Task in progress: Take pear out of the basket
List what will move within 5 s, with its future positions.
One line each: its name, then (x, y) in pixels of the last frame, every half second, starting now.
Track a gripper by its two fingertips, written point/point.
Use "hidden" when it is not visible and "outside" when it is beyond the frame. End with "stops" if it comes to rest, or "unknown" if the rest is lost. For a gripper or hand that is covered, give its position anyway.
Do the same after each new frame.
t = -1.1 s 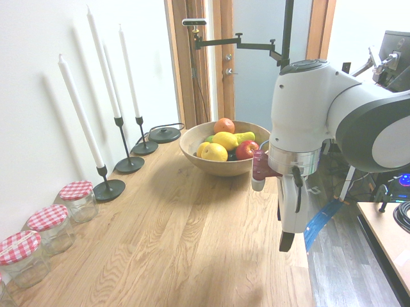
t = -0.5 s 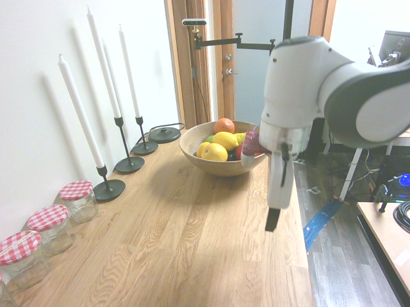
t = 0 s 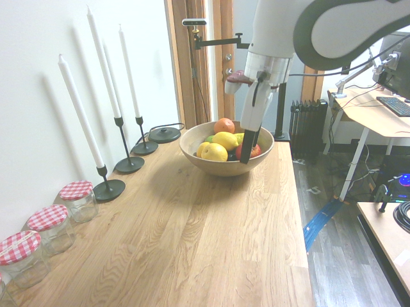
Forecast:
round yellow fruit: (215, 154) (215, 154) (215, 154) (215, 154) (215, 154) (213, 148) (202, 134) (181, 164) (175, 219) (175, 247) (175, 253)
gripper: (251, 144)/(244, 159) (230, 133)/(221, 145) (218, 134)/(207, 144) (219, 144)/(208, 153) (220, 150)/(209, 160) (219, 150)/(209, 159) (206, 117)/(196, 123) (183, 143)/(171, 157) (177, 214)/(164, 238) (178, 233)/(164, 258) (178, 238)/(164, 263)

